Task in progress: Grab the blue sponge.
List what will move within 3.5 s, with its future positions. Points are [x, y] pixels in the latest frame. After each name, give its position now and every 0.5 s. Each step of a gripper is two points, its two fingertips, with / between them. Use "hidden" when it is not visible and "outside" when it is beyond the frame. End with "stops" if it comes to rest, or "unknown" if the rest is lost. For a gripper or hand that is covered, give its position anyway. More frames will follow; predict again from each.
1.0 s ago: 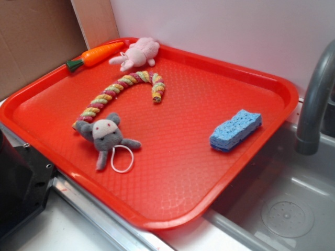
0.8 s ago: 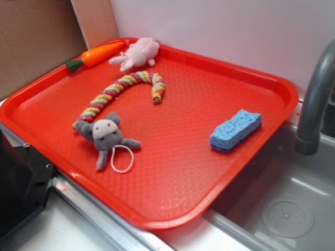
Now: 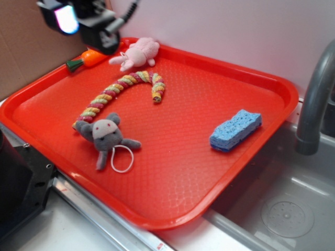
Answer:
blue sponge: [236, 131] [236, 131] [236, 131] [236, 131] [236, 131] [224, 121] [204, 106] [184, 90]
robot's right gripper: [79, 34]/[111, 47] [159, 80]/[194, 92] [177, 94]/[212, 106] [202, 103]/[238, 120] [220, 115]/[254, 135] [211, 116]/[243, 133] [223, 118]/[247, 131] [199, 104]/[221, 115]

